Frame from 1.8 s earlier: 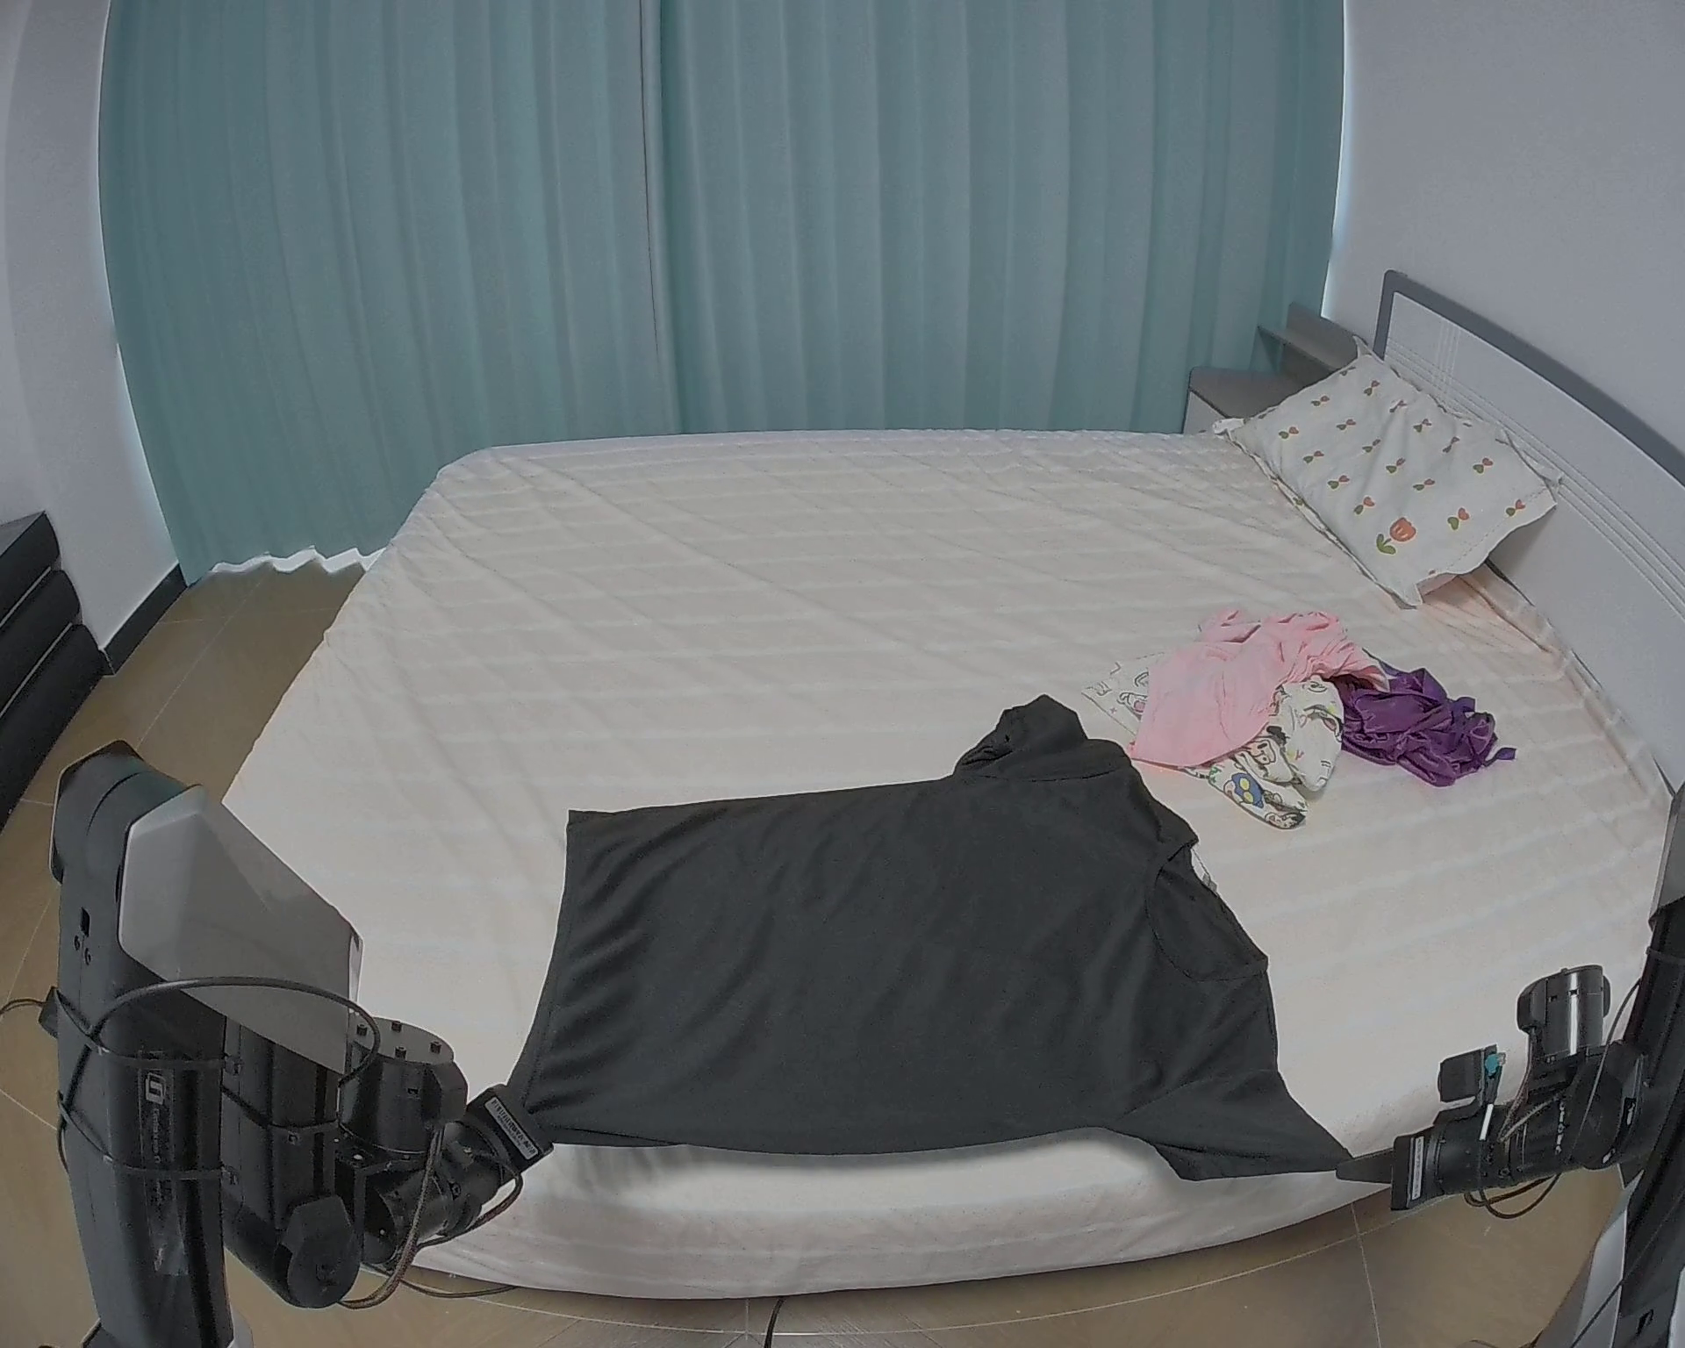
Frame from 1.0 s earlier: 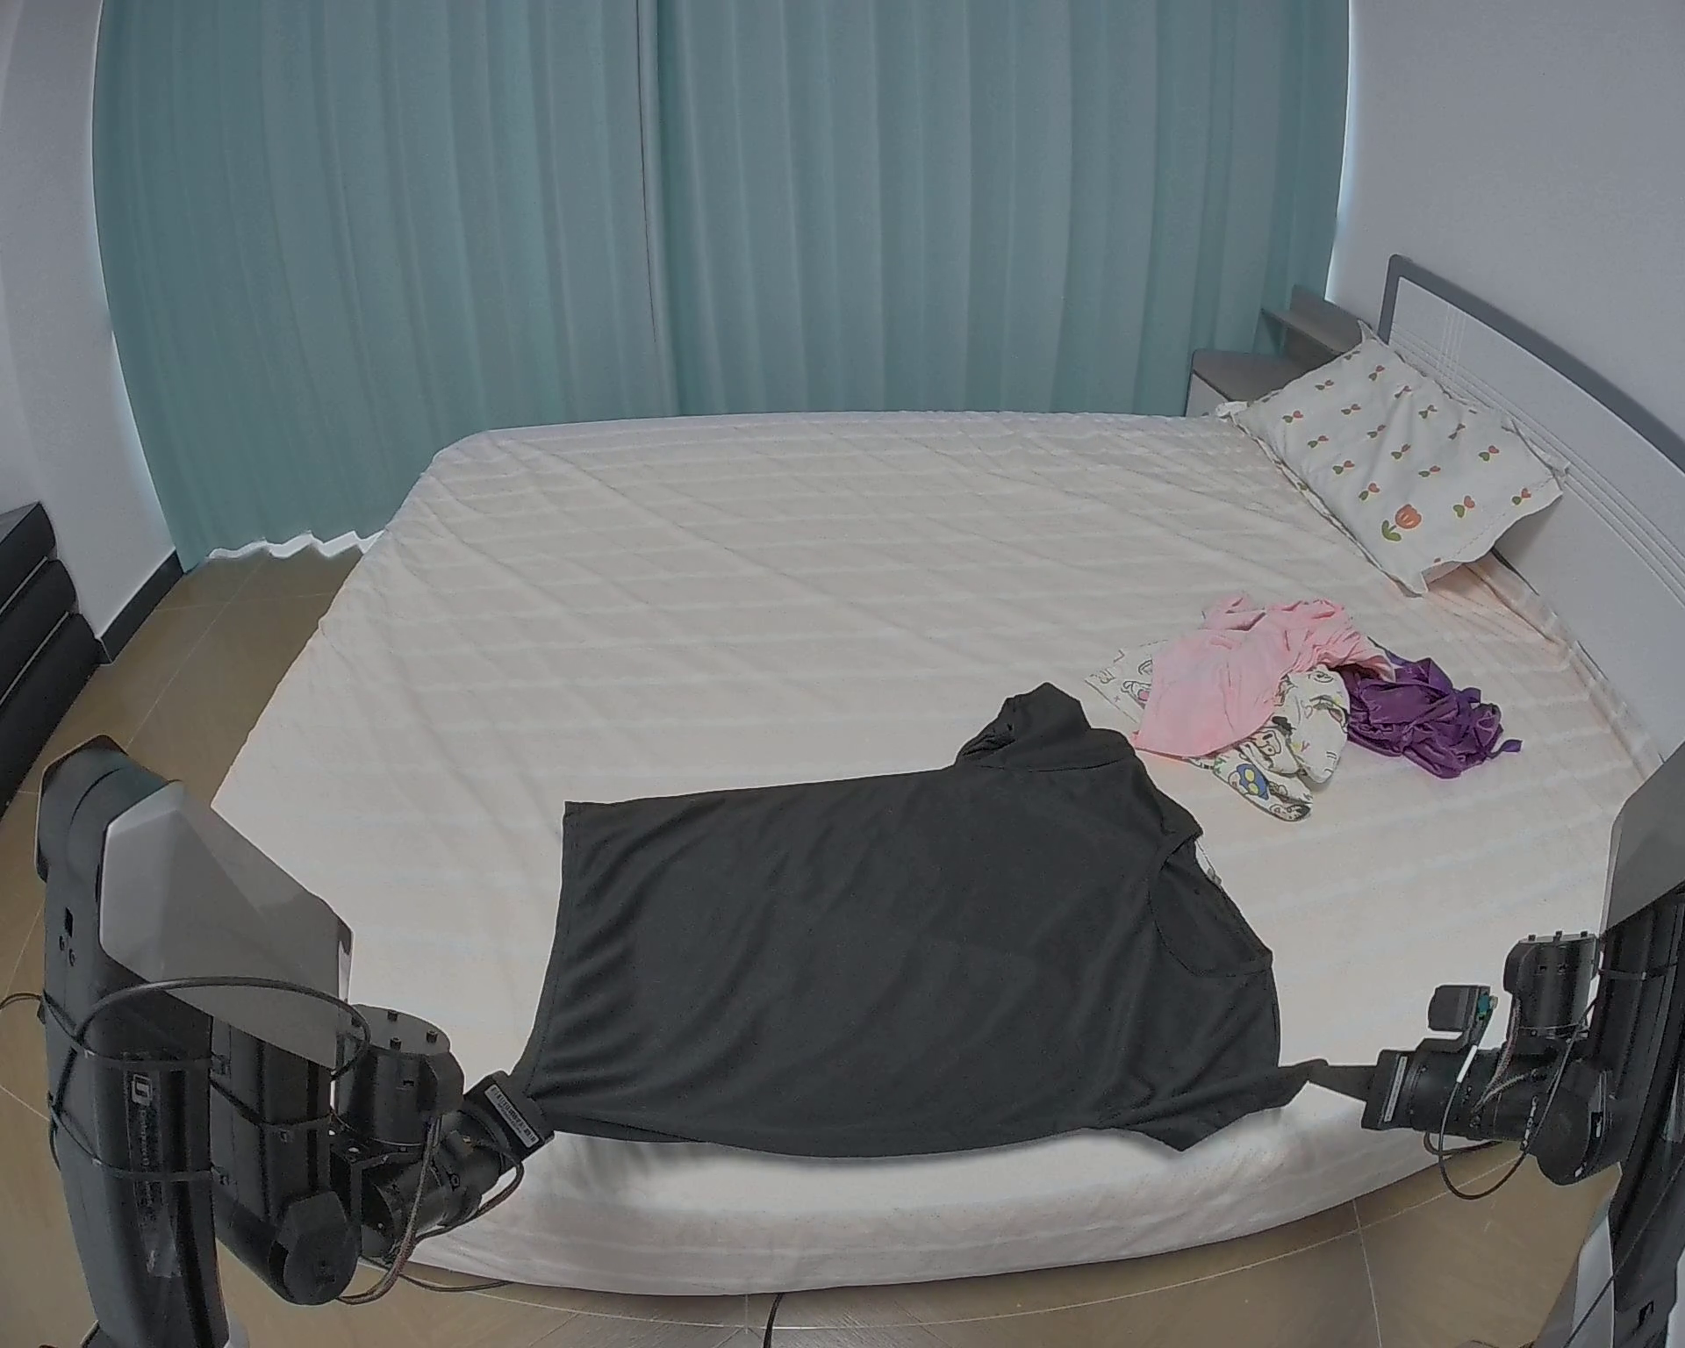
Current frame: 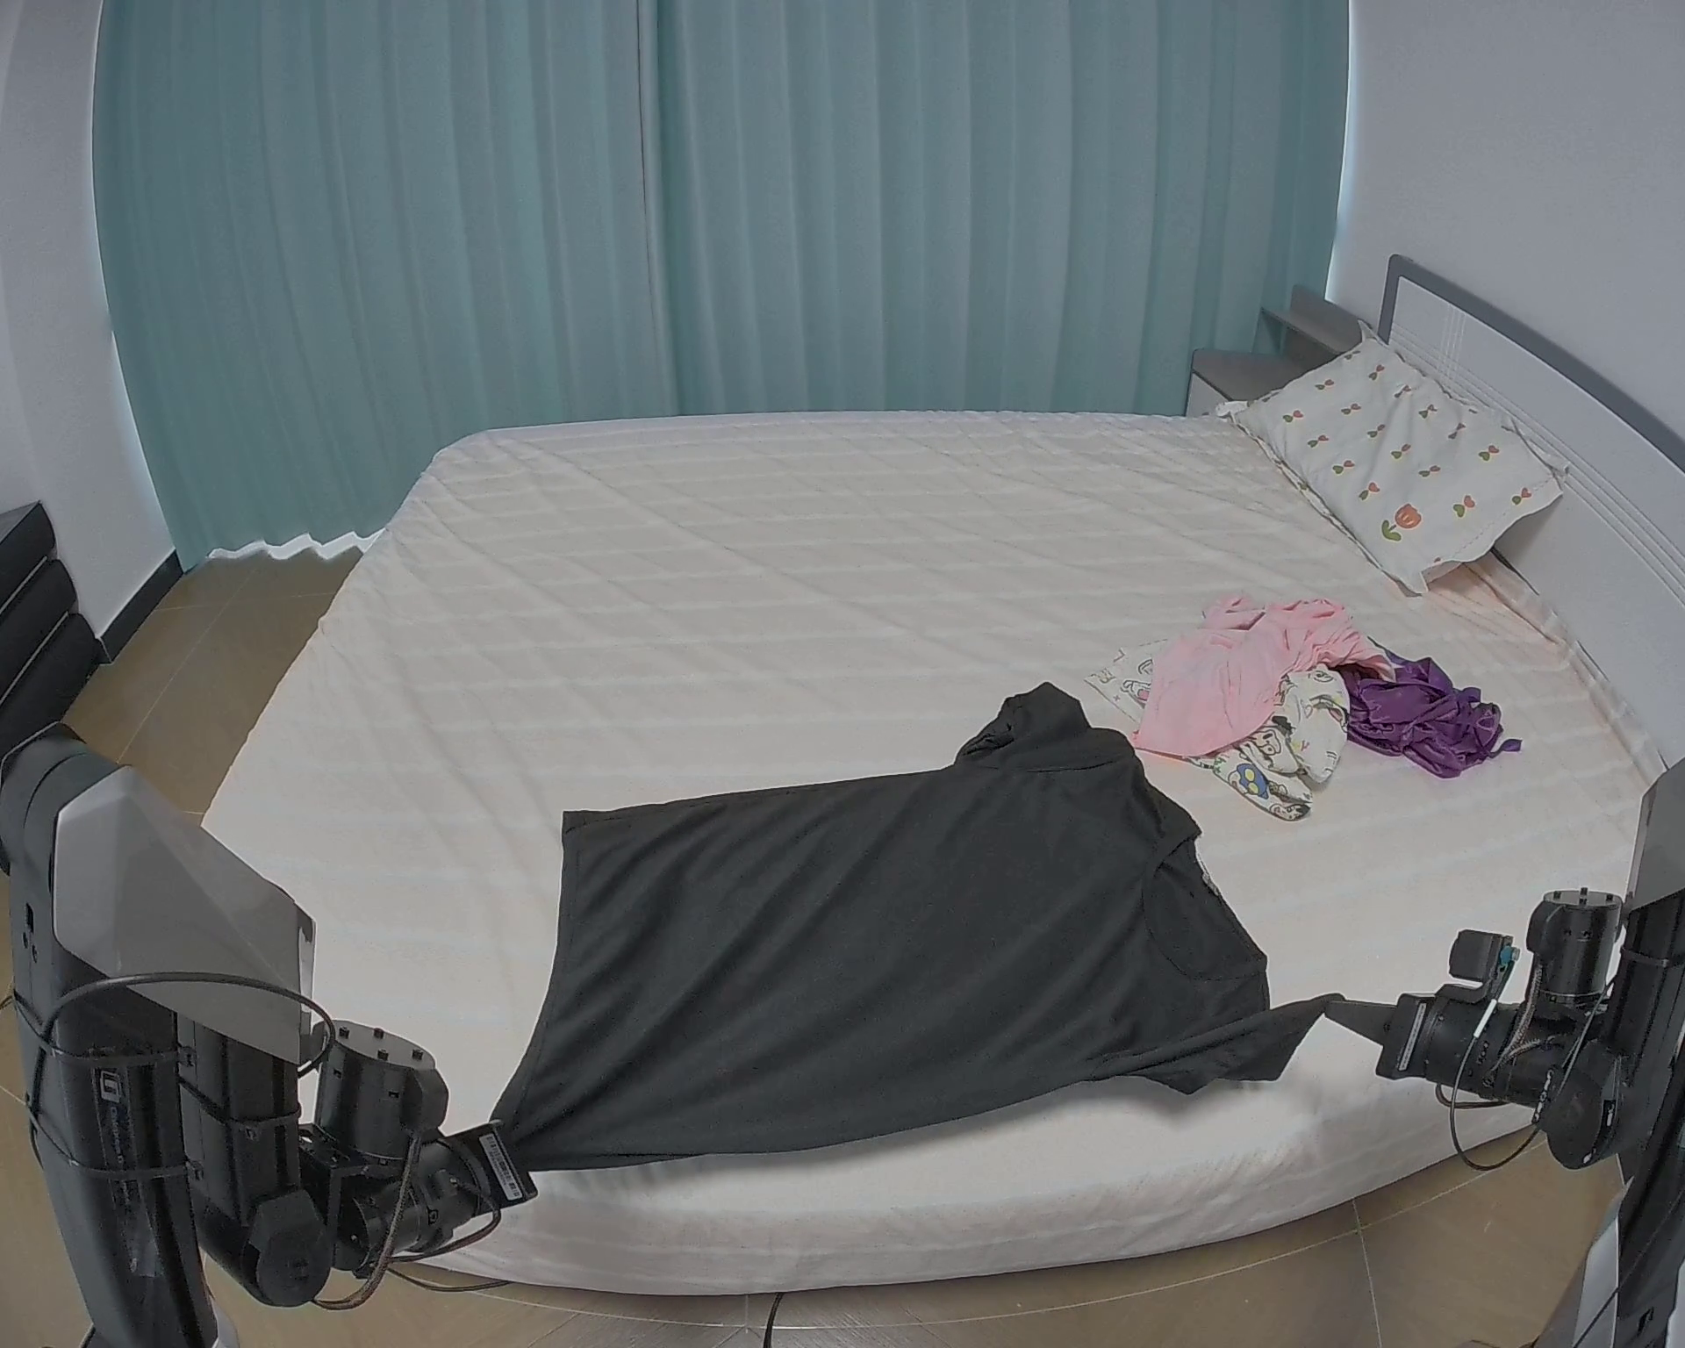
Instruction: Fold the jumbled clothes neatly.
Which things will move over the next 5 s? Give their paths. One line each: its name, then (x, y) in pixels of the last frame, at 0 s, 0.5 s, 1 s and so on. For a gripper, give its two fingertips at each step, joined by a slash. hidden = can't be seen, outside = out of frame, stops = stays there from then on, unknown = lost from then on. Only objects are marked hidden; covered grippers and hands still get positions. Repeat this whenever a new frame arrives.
black t-shirt: (903, 953) (892, 975) (884, 996) (892, 973) (897, 960) (900, 952) (902, 944) (900, 939) stops
robot's left gripper: (503, 1155)/(508, 1153) (500, 1207)/(506, 1206) (502, 1254)/(509, 1254) (504, 1133)/(510, 1131) (497, 1023)/(503, 1021) (522, 1002)/(528, 1000) (529, 993)/(534, 990) (533, 985)/(538, 983) (516, 992)/(554, 972) (478, 1016)/(564, 959) (454, 1061)/(532, 990)
robot's right gripper: (1333, 1005)/(1336, 1005) (1353, 1078)/(1357, 1078) (1357, 1136)/(1361, 1135) (1344, 1033)/(1347, 1032) (1296, 930)/(1300, 930) (1257, 889)/(1261, 889) (1210, 847)/(1215, 847) (1178, 806)/(1182, 806) (1155, 792)/(1176, 792) (1155, 831)/(1241, 849) (1197, 897)/(1285, 907)

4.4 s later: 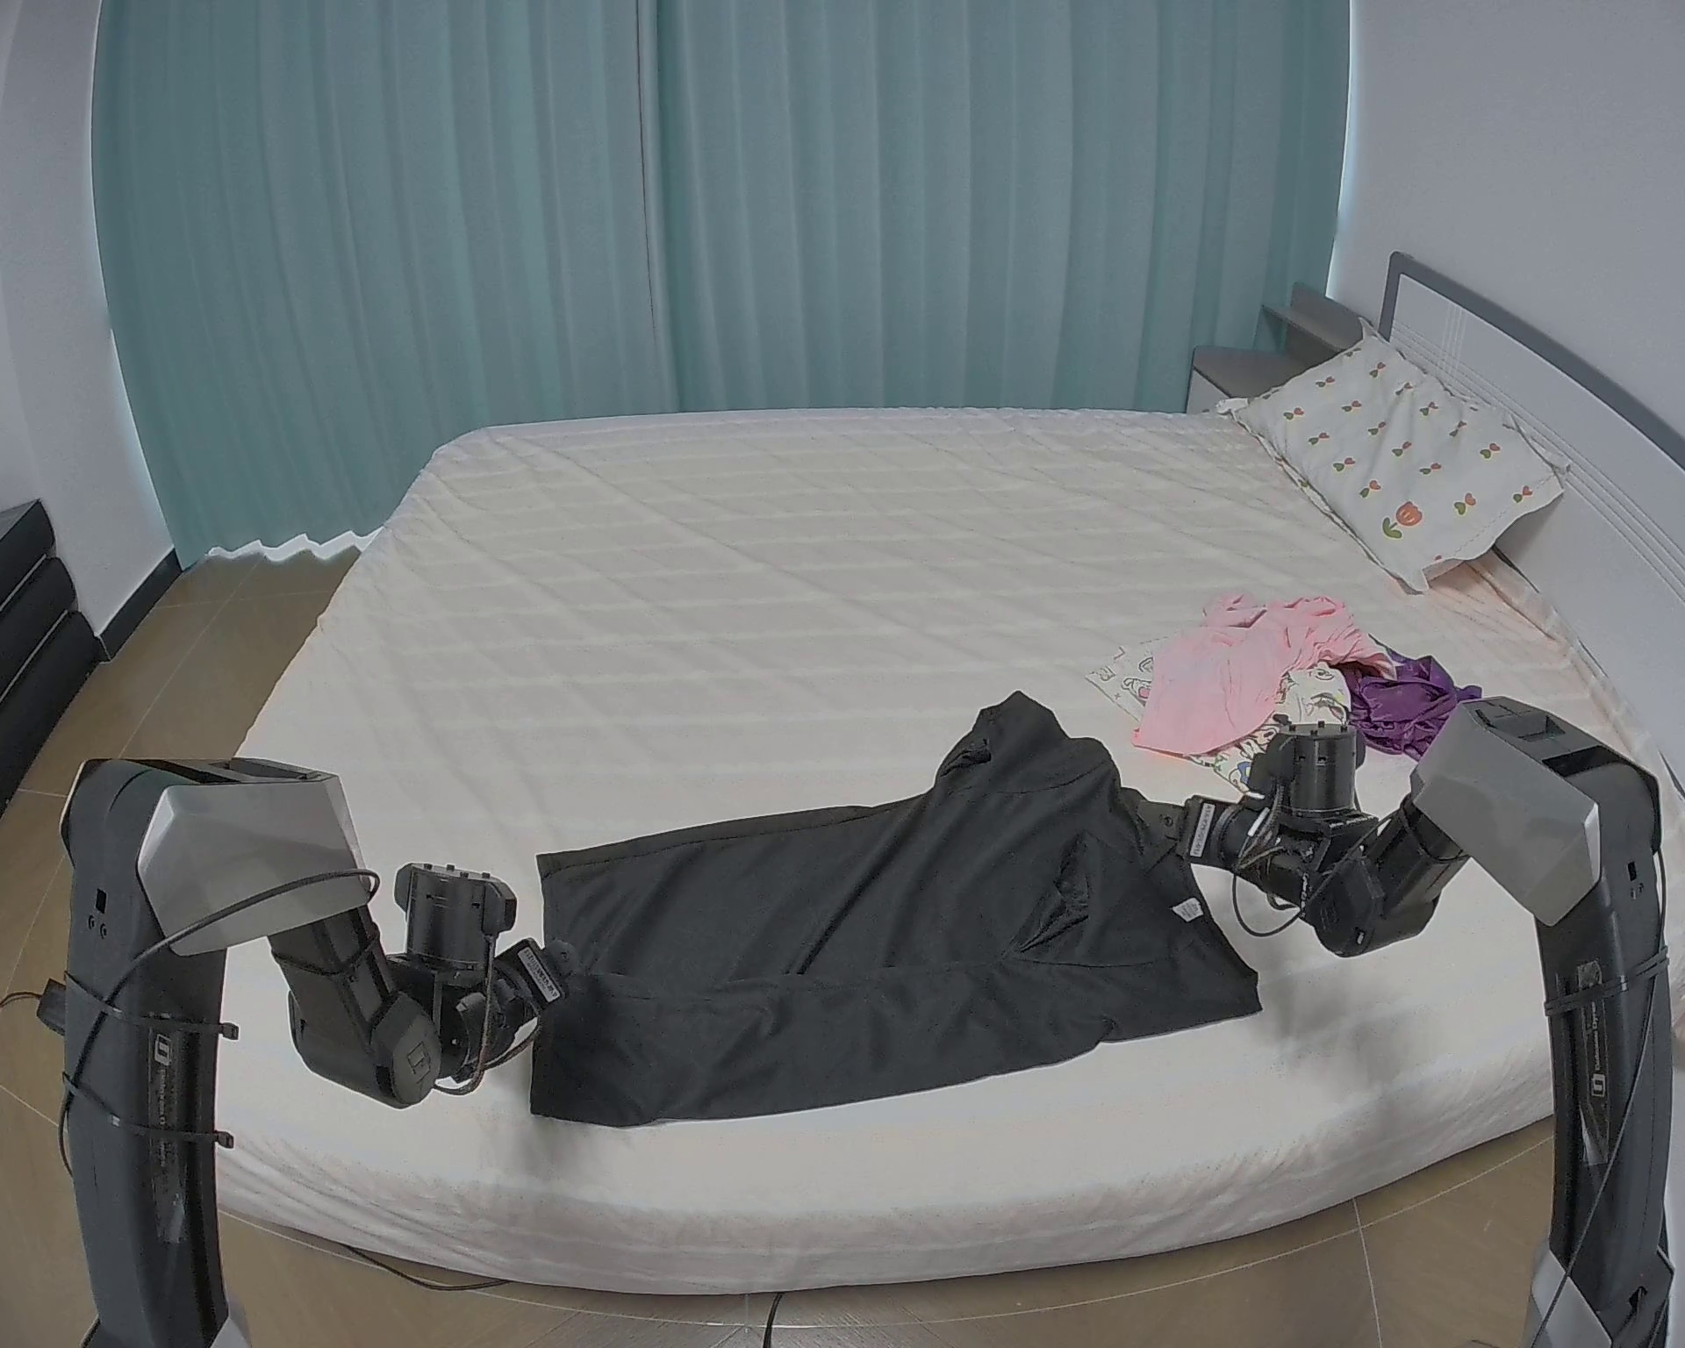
black t-shirt: (898, 937) (898, 932) (898, 927) (898, 922) (898, 918) (898, 913) (898, 908) (898, 903) (898, 898) (898, 898) (898, 914)
robot's left gripper: (483, 1011)/(570, 956) (457, 1056)/(537, 988) (452, 1075)/(528, 1002) stops
robot's right gripper: (1147, 805)/(1232, 822) (1191, 901)/(1279, 913) (1206, 934)/(1295, 940) (1204, 943)/(1292, 949) (1203, 947)/(1292, 954) (1204, 947)/(1292, 954) (1204, 948)/(1293, 954) (1204, 948)/(1293, 955) (1204, 948)/(1293, 955) (1201, 944)/(1288, 957) (1213, 871)/(1292, 901)

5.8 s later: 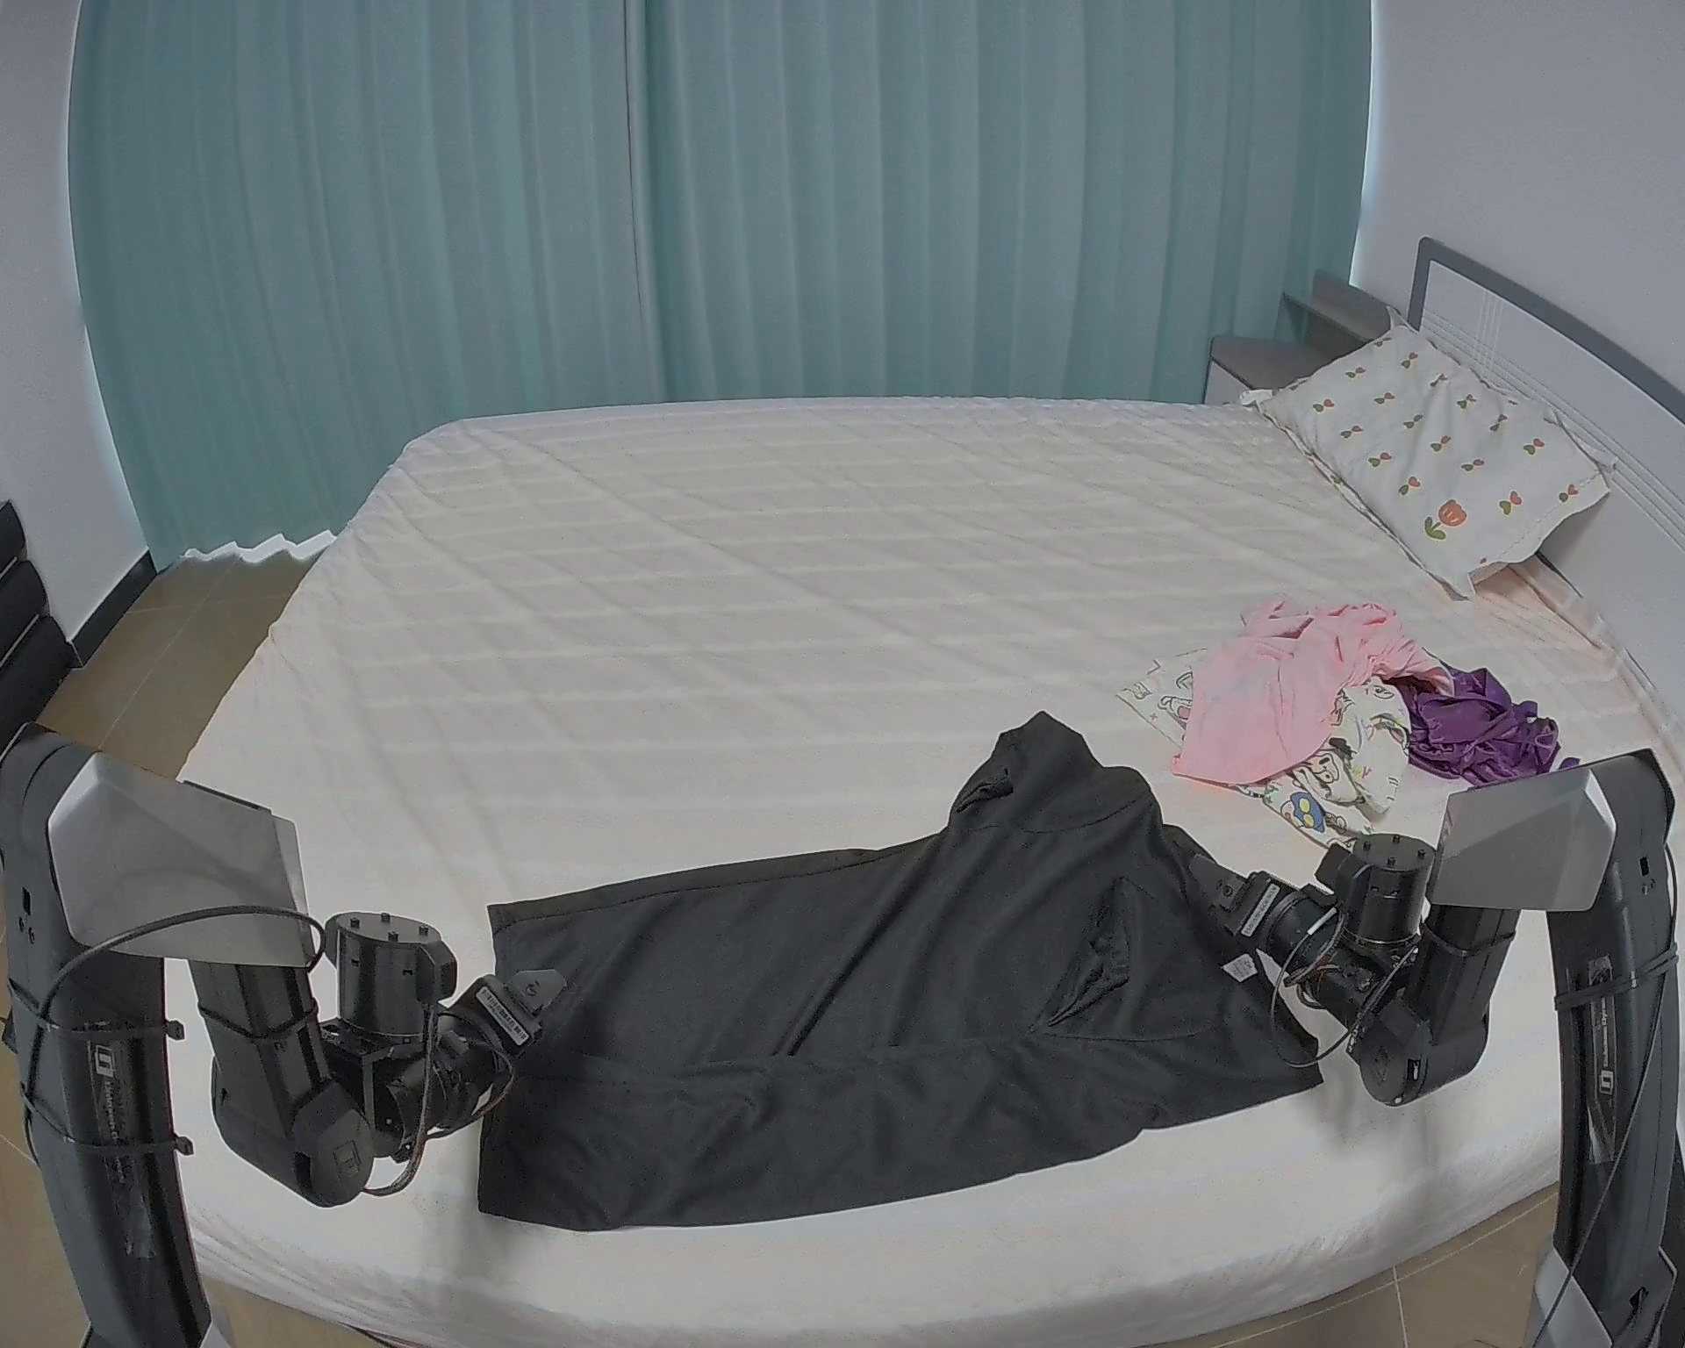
robot's left gripper: (480, 1054)/(555, 981) (515, 1049)/(520, 1045) (493, 1053)/(497, 1049) (492, 1054)/(496, 1050) (492, 1055)/(496, 1051) (492, 1055)/(496, 1051) (492, 1055)/(497, 1051) (489, 1052)/(493, 1048) (480, 1026)/(485, 1022) (467, 1057)/(507, 1026) (455, 1063)/(524, 991)
robot's right gripper: (1200, 859)/(1273, 895) (1185, 855)/(1256, 889) (1149, 868)/(1222, 893) (1144, 900)/(1213, 917) (1158, 934)/(1222, 942) (1161, 958)/(1193, 960) (1193, 911)/(1197, 912) (1198, 874)/(1201, 874) (1198, 853)/(1201, 854) (1181, 878)/(1192, 880) (1166, 818)/(1239, 839)

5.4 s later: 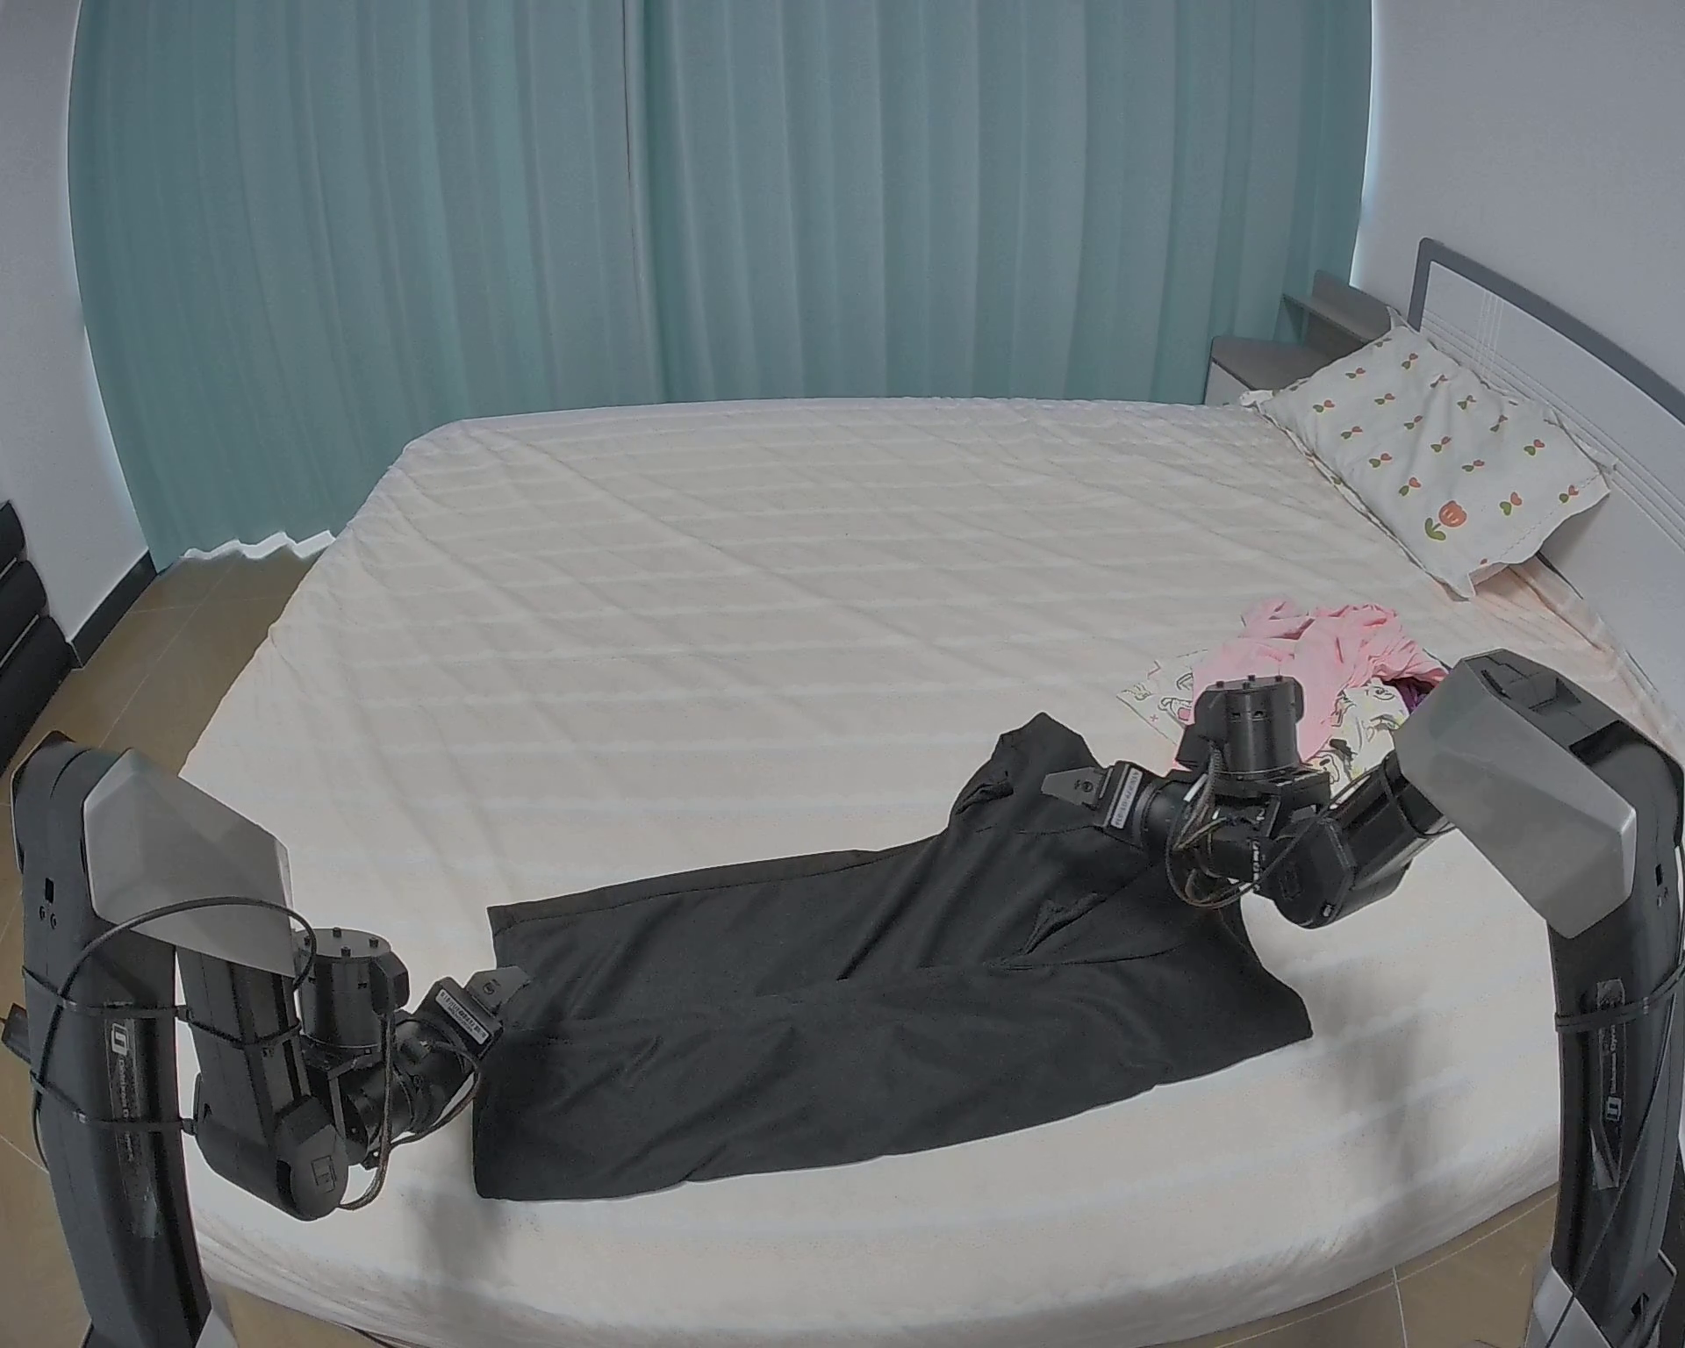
robot's right gripper: (1059, 781)/(1143, 821) (1026, 828)/(1111, 869) (1030, 848)/(1105, 885) (1077, 865)/(1082, 868) (1091, 848)/(1096, 850) (1014, 843)/(1104, 885) (1052, 894)/(1057, 897) (1070, 891)/(1075, 894) (1107, 912)/(1113, 914) (1122, 1026)/(1156, 1028) (1085, 973)/(1201, 988)

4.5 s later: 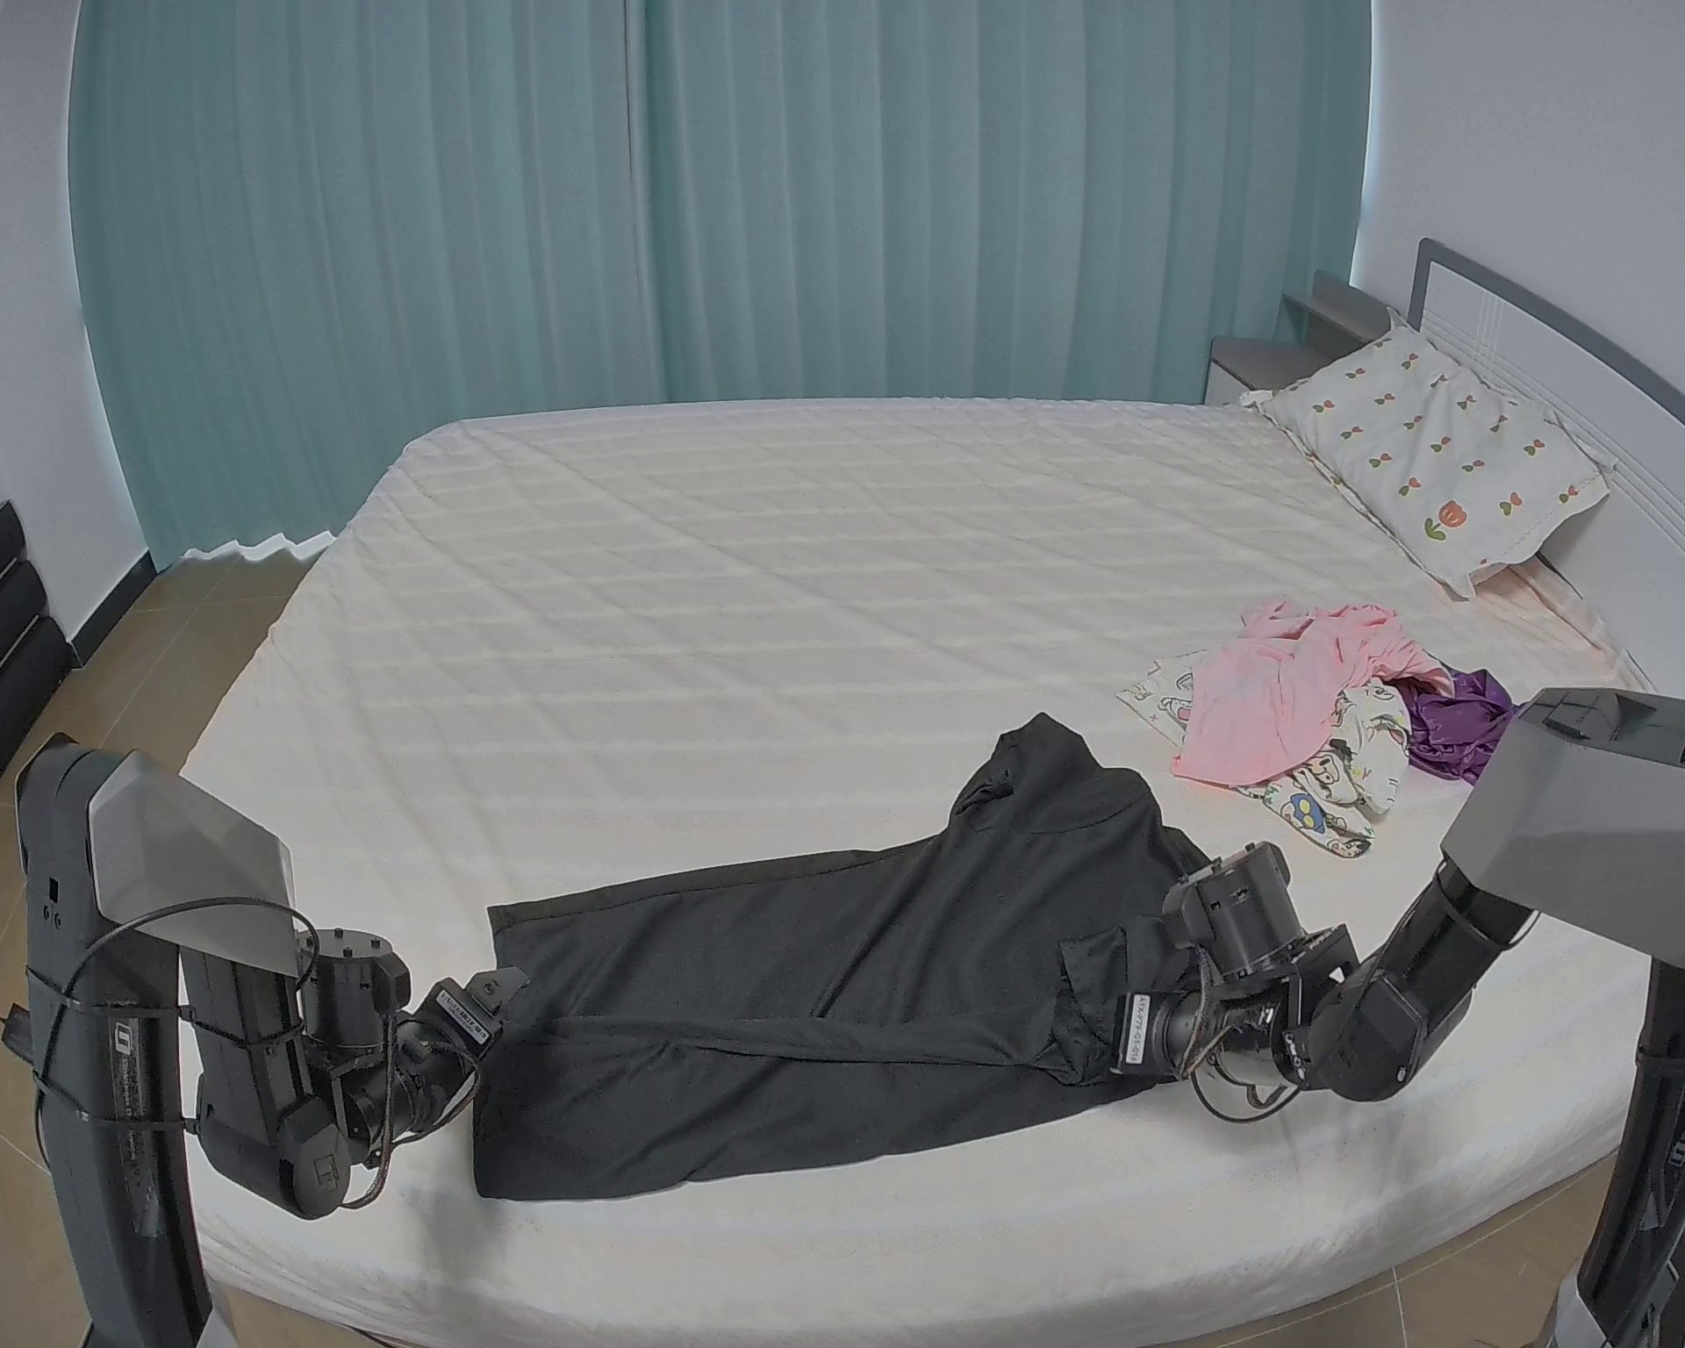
robot's right gripper: (1122, 1026)/(1156, 1028) (1085, 973)/(1201, 988) (1113, 964)/(1226, 968) (1205, 1030)/(1318, 1024) (1197, 973)/(1310, 978) (1100, 934)/(1218, 931) (1098, 975)/(1214, 959) (1199, 1002)/(1312, 989) (1271, 1030)/(1381, 1022) (1203, 962)/(1311, 979) (1202, 1012)/(1220, 1017)

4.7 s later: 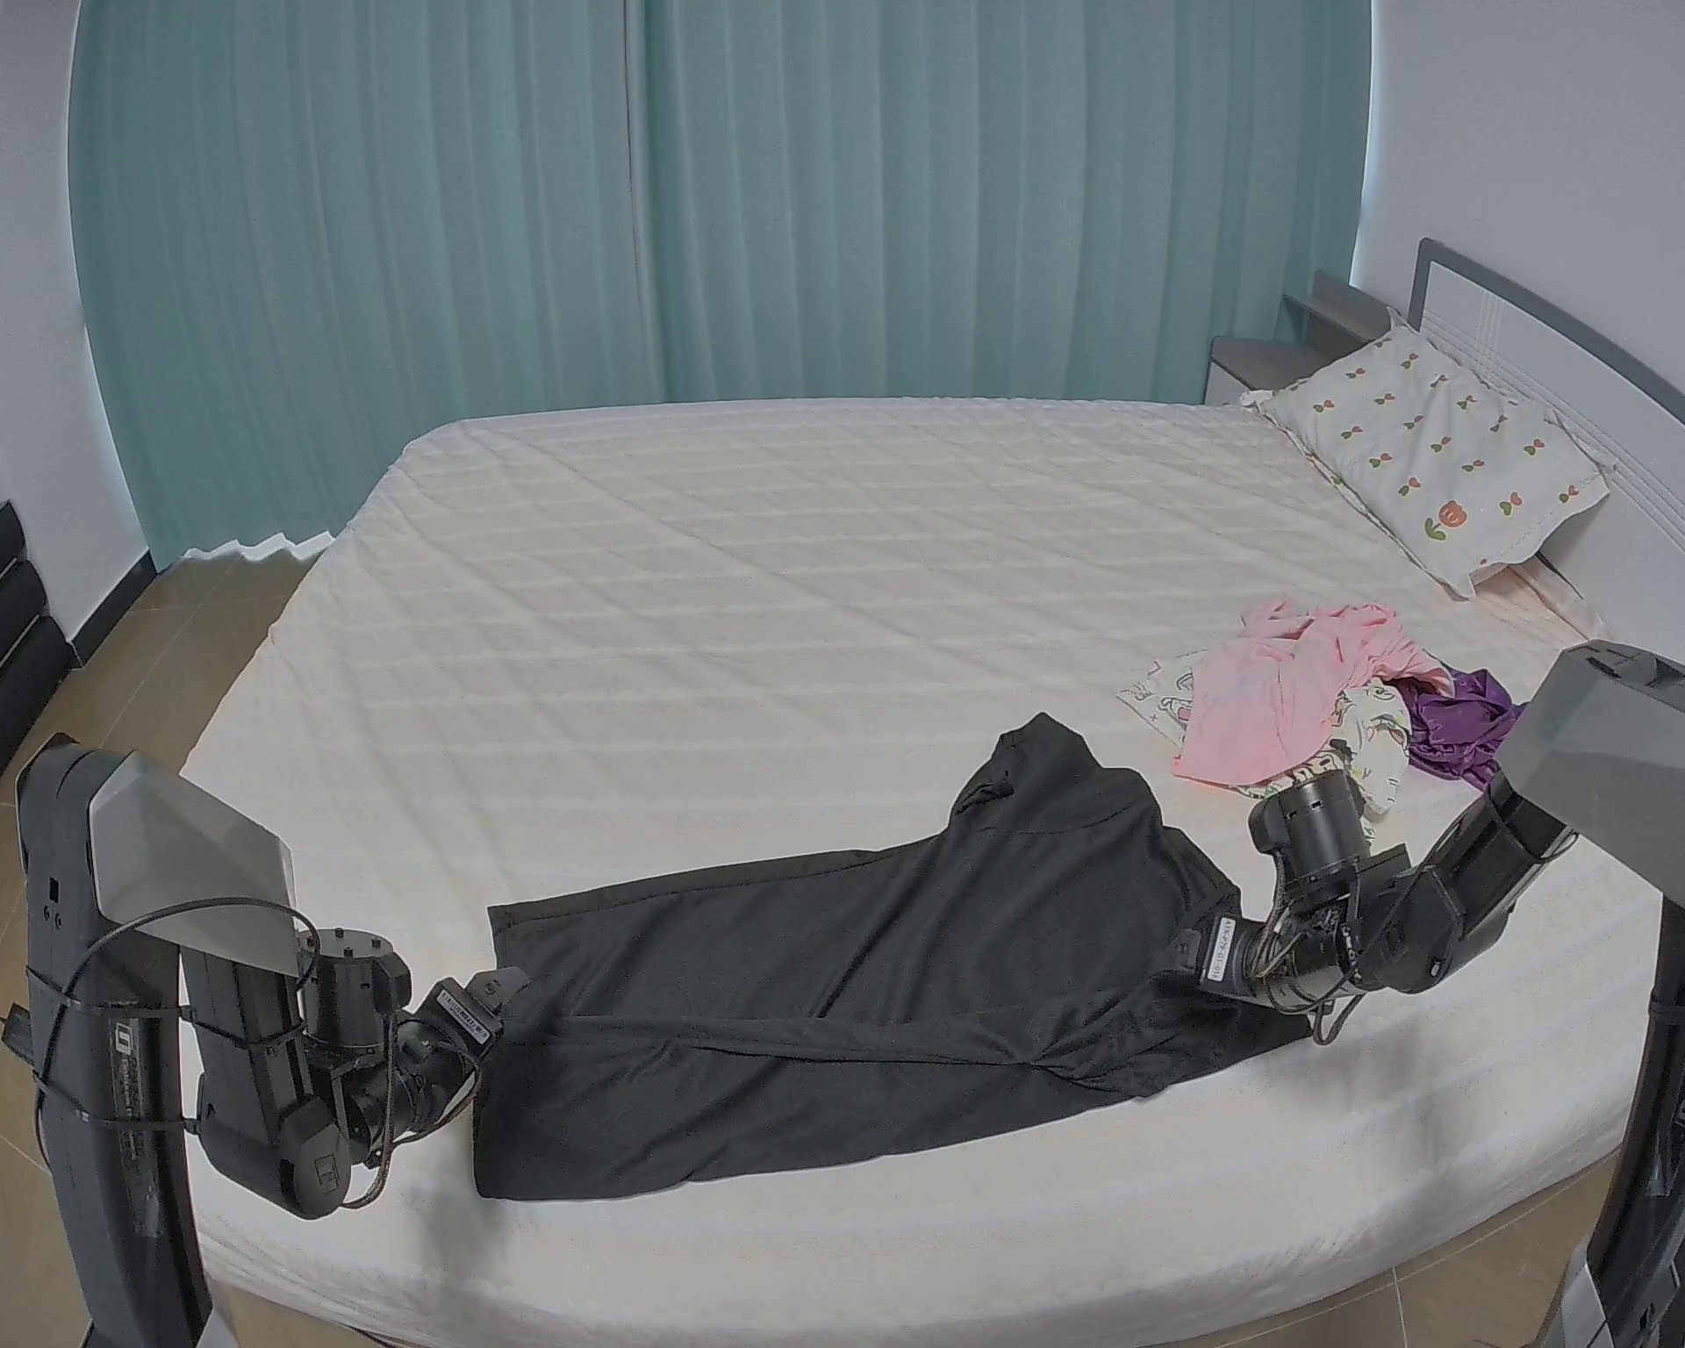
robot's left gripper: (459, 1056)/(519, 978) (459, 1057)/(519, 978) (459, 1057)/(519, 979) (459, 1057)/(520, 978) (458, 1057)/(519, 978) (458, 1057)/(519, 979) (457, 1053)/(518, 974) (476, 1040)/(553, 976) (514, 1045)/(567, 1016) (506, 1039)/(511, 1035) (472, 1014)/(476, 1009)
robot's right gripper: (1170, 960)/(1275, 986) (1230, 1028)/(1236, 1029) (1264, 1048)/(1270, 1049) (1196, 991)/(1290, 1015) (1153, 910)/(1238, 957) (1194, 950)/(1224, 964) (1217, 921)/(1221, 925) (1226, 885)/(1230, 889) (1214, 901)/(1217, 904) (1219, 864)/(1222, 868) (1215, 870)/(1218, 874)

